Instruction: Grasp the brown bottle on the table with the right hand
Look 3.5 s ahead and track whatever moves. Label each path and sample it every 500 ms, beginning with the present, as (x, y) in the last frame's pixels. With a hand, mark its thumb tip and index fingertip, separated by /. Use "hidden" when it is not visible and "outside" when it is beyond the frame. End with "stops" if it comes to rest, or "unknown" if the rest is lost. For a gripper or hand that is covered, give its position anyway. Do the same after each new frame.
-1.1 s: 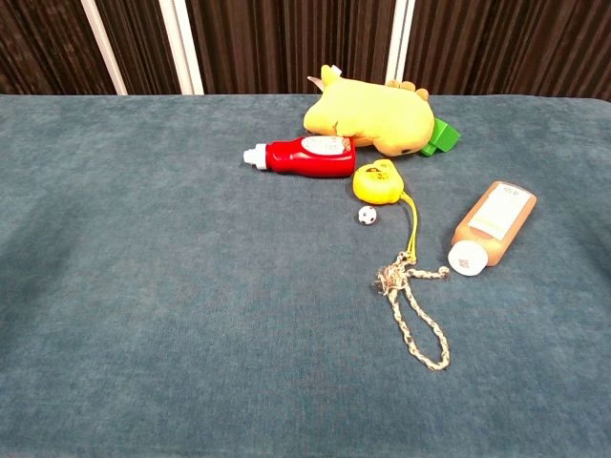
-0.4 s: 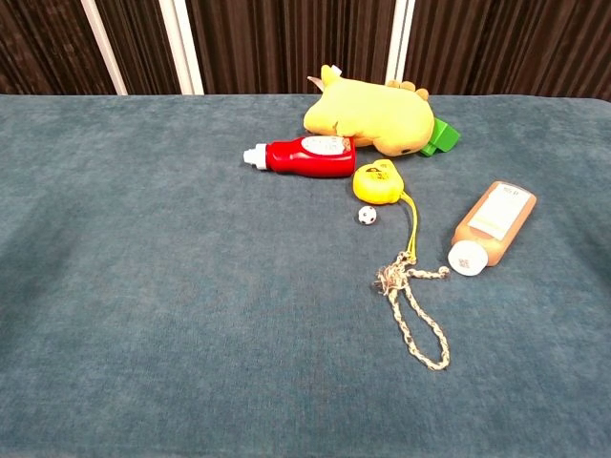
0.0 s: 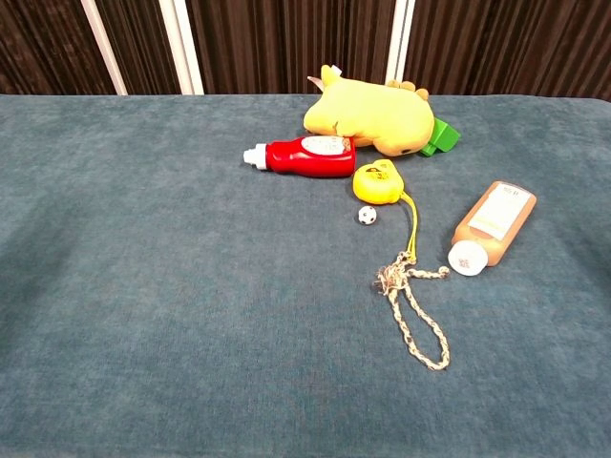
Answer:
brown bottle with white cap: (494, 226) (494, 226) (494, 226) (494, 226) (485, 228) (485, 210) (488, 132) (569, 2)
right robot hand: outside (609, 210)/(537, 128) (548, 253)/(468, 170) (512, 252)/(452, 205) (494, 254)/(448, 219) (489, 239)/(446, 199) (492, 160)/(464, 107) outside

